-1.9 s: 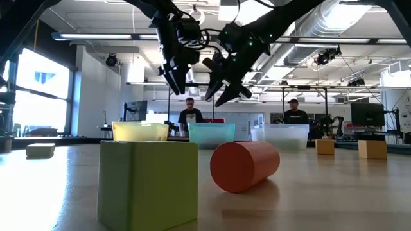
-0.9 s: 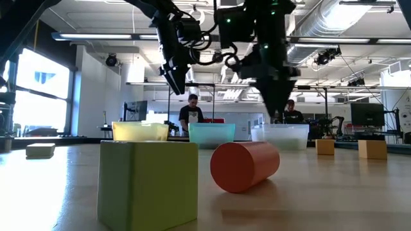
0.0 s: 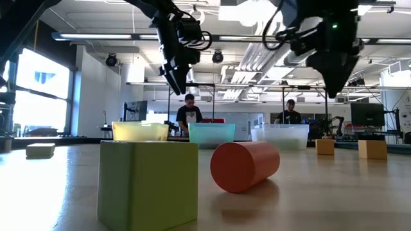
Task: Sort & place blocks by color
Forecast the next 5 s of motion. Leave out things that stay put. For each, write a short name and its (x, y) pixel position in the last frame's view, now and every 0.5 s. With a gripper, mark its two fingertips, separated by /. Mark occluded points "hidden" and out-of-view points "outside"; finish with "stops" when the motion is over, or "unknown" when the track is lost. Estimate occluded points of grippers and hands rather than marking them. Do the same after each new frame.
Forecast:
small orange block: (325, 147) (325, 147) (325, 147) (326, 147) (326, 147) (292, 124) (261, 84) (249, 44) (252, 14) (258, 12) (256, 14)
robot's left gripper: (179, 95)/(183, 94) (180, 94)/(185, 94) (181, 94)/(185, 93) (181, 94)/(185, 93) (181, 94)/(185, 93) (186, 93)/(190, 90) (199, 82)/(200, 73) (229, 67)/(227, 61) (250, 43)/(250, 38) (257, 15)/(260, 11) (258, 13)/(261, 10)
robot's right gripper: (333, 98)/(338, 93) (314, 94)/(327, 99) (315, 117)/(332, 120) (315, 135)/(335, 136) (318, 147)/(327, 147) (290, 128)/(296, 129) (258, 78)/(261, 82) (244, 43)/(247, 49) (252, 10)/(254, 16) (259, 8)/(261, 14) (253, 12)/(255, 17)

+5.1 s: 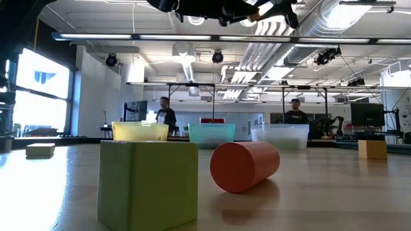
small orange block: (255, 14) (255, 15) (255, 16) (253, 25) (247, 42) (226, 60) (189, 81) (160, 95) (145, 118) (140, 139) (140, 139)
robot's left gripper: (258, 13)/(261, 10) (258, 14)/(260, 13) (259, 16)/(261, 16) (258, 22)/(260, 22) (250, 41)/(252, 41) (232, 60)/(234, 62) (187, 83)/(189, 85) (157, 96)/(160, 98) (147, 110)/(152, 111) (148, 111)/(155, 113) (157, 104)/(164, 103)
robot's right gripper: (252, 12)/(254, 17) (252, 11)/(254, 17) (252, 11)/(254, 17) (251, 11)/(257, 23) (257, 20)/(263, 30) (266, 33)/(273, 41) (273, 41)/(280, 46) (274, 41)/(279, 46) (274, 41)/(279, 46) (277, 43)/(283, 49) (273, 25)/(275, 36)

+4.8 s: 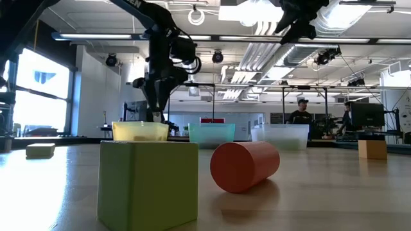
red cylinder: (245, 167) (245, 167) (245, 167) (245, 167) (245, 167) (245, 167) (245, 167) (244, 167) (237, 165) (226, 161) (213, 131)
robot's left gripper: (154, 111)/(161, 110) (160, 83)/(165, 80) (144, 60)/(146, 55) (143, 55)/(144, 50) (144, 58)/(151, 55) (145, 59)/(153, 56) (146, 59)/(154, 56) (149, 59)/(157, 57) (152, 58)/(159, 57) (154, 59)/(159, 59) (152, 66)/(156, 67)
robot's right gripper: (275, 35)/(279, 44) outside/(267, 14) outside outside outside/(243, 13) (279, 52)/(238, 60) (274, 118)/(230, 116) (275, 154)/(230, 149) (270, 179)/(238, 173) (254, 175)/(242, 173) (214, 137)/(214, 135)

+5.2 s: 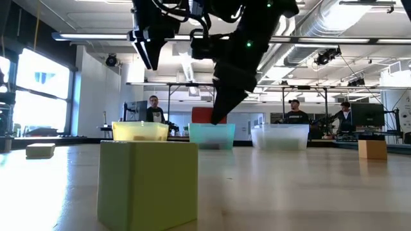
red cylinder: (209, 116) (216, 108) (214, 108) (211, 114) (212, 126) (210, 135) (207, 141) (205, 143) stops
robot's left gripper: (150, 69)/(154, 70) (146, 73)/(150, 74) (150, 74)/(156, 74) (153, 74)/(160, 74) (152, 74)/(159, 74) (137, 75)/(149, 76) (116, 92)/(129, 95) (76, 105)/(91, 112) (48, 114)/(70, 123) (30, 124)/(58, 132) (38, 126)/(68, 132)
robot's right gripper: (214, 123)/(215, 120) (219, 113)/(220, 111) (213, 110)/(215, 110) (211, 119)/(213, 120) (210, 119)/(215, 120) (214, 108)/(218, 108) (212, 93)/(217, 95) (223, 98)/(229, 101) stops

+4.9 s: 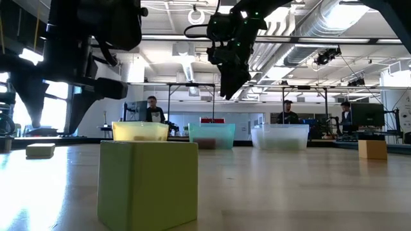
flat green block: (40, 150) (40, 150) (39, 150) (46, 149) (82, 143) (138, 117) (170, 81) (179, 62) (186, 50) (207, 66) (228, 82)
robot's left gripper: (38, 126)/(68, 132) (22, 144)/(55, 149) (19, 153)/(50, 157) (36, 153)/(47, 155) (69, 145)/(75, 146) (132, 122)/(133, 122) (165, 90)/(165, 89) (176, 68)/(175, 69) (184, 54)/(183, 55) stops
robot's right gripper: (222, 97)/(226, 99) (223, 97)/(226, 99) (223, 97)/(226, 99) (220, 94)/(223, 98) (212, 83)/(216, 91) (198, 66)/(204, 78) (189, 53)/(198, 68) (183, 49)/(191, 65) (181, 51)/(184, 58) (184, 58)/(185, 59) (213, 84)/(214, 85)

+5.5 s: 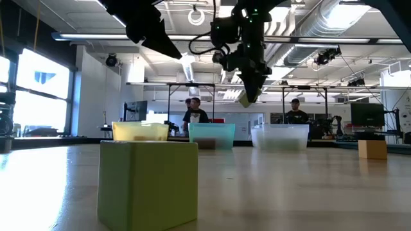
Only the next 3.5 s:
flat green block: (249, 98) (265, 111) (272, 121) (275, 141) stops
robot's left gripper: (180, 56)/(182, 58) (178, 62)/(182, 64) (178, 64)/(182, 65) (176, 65)/(180, 67) (171, 70)/(175, 72) (163, 77)/(166, 79) stops
robot's right gripper: (251, 102)/(252, 102) (266, 115)/(267, 114) (268, 127)/(270, 127) (270, 126)/(274, 125) (276, 110)/(279, 110) (296, 89)/(301, 88) (358, 82)/(365, 84) outside

